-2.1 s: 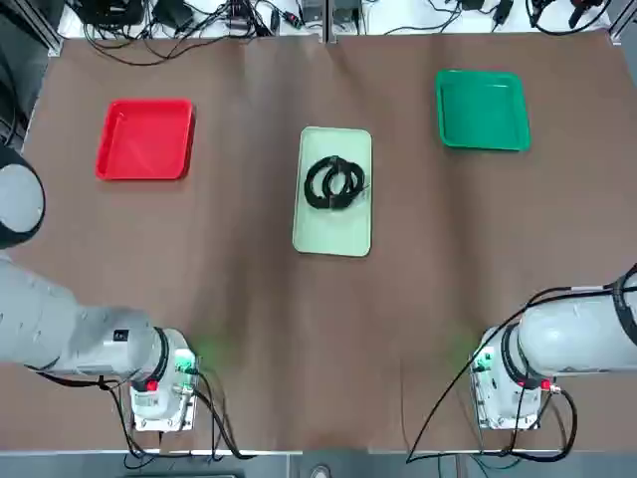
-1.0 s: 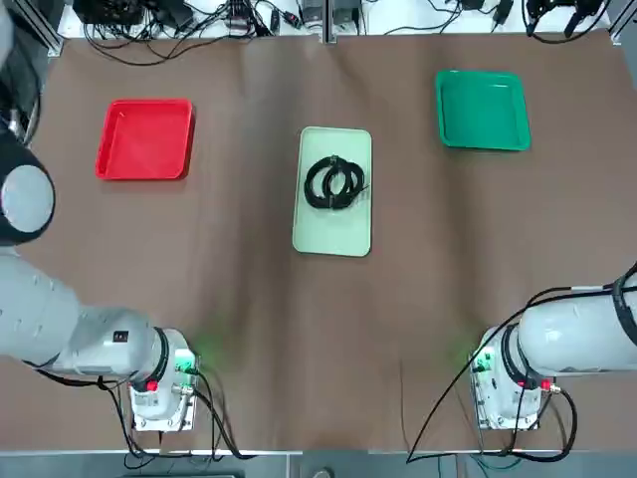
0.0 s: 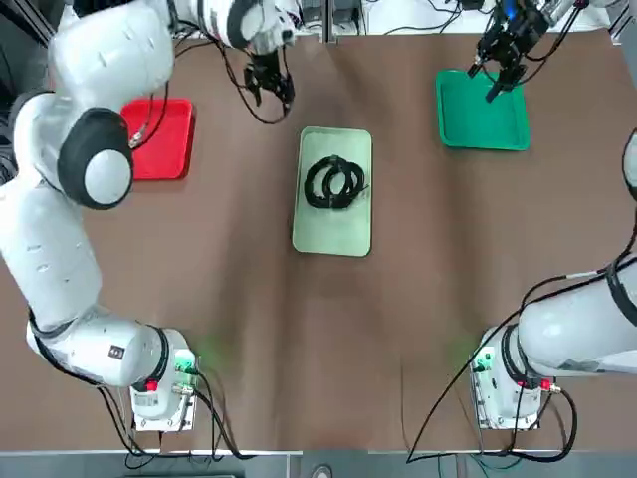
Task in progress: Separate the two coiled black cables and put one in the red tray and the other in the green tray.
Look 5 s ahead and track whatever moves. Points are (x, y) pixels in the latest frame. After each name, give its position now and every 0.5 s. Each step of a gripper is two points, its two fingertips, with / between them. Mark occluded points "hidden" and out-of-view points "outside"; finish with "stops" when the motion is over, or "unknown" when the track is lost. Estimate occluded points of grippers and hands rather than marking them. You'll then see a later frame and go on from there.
large coiled black cable: (330, 183) (330, 183) (330, 183) (331, 183) (331, 178) (331, 166) (330, 147) (332, 132) (337, 119) stops
small coiled black cable: (343, 182) (343, 182) (343, 182) (344, 182) (344, 177) (344, 167) (343, 149) (346, 134) (353, 122) stops
left gripper: (258, 104)/(286, 112) (276, 133)/(298, 139) (293, 163)/(311, 166) (308, 186)/(320, 187) (311, 180)/(317, 181) (310, 161)/(317, 162) (309, 134)/(316, 134) (307, 116)/(314, 115) (310, 105)/(317, 103) stops
right gripper: (471, 76)/(489, 100) (451, 83)/(467, 109) (431, 91)/(446, 119) (414, 98)/(429, 127) (412, 102)/(427, 132) (407, 102)/(422, 132) (393, 99)/(404, 129) (389, 101)/(400, 129) (377, 102)/(386, 129) (373, 108)/(380, 129) (372, 112)/(378, 126)

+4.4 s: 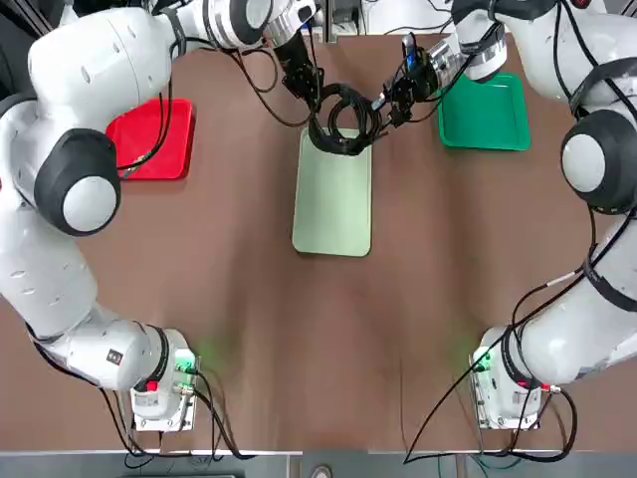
large coiled black cable: (338, 119) (338, 119) (338, 118) (338, 117) (341, 114) (307, 107) (242, 112) (178, 117) (140, 123) (140, 128) (144, 134)
small coiled black cable: (354, 122) (354, 121) (354, 120) (354, 119) (389, 107) (452, 112) (463, 111) (474, 110) (480, 110) stops
left gripper: (313, 108)/(320, 106) (313, 106)/(320, 104) (313, 105)/(320, 103) (313, 105)/(320, 103) (313, 107)/(320, 105) (284, 97)/(291, 94) (218, 99)/(225, 96) (153, 101)/(160, 98) (115, 105)/(122, 102) (117, 112)/(124, 109) (91, 63)/(116, 71)
right gripper: (373, 108)/(380, 129) (372, 111)/(378, 127) (372, 114)/(376, 124) (372, 116)/(376, 122) (407, 111)/(411, 116) (472, 105)/(477, 110) (482, 104)/(486, 109) (492, 104)/(496, 109) (503, 92)/(511, 97) (517, 64)/(535, 70) outside

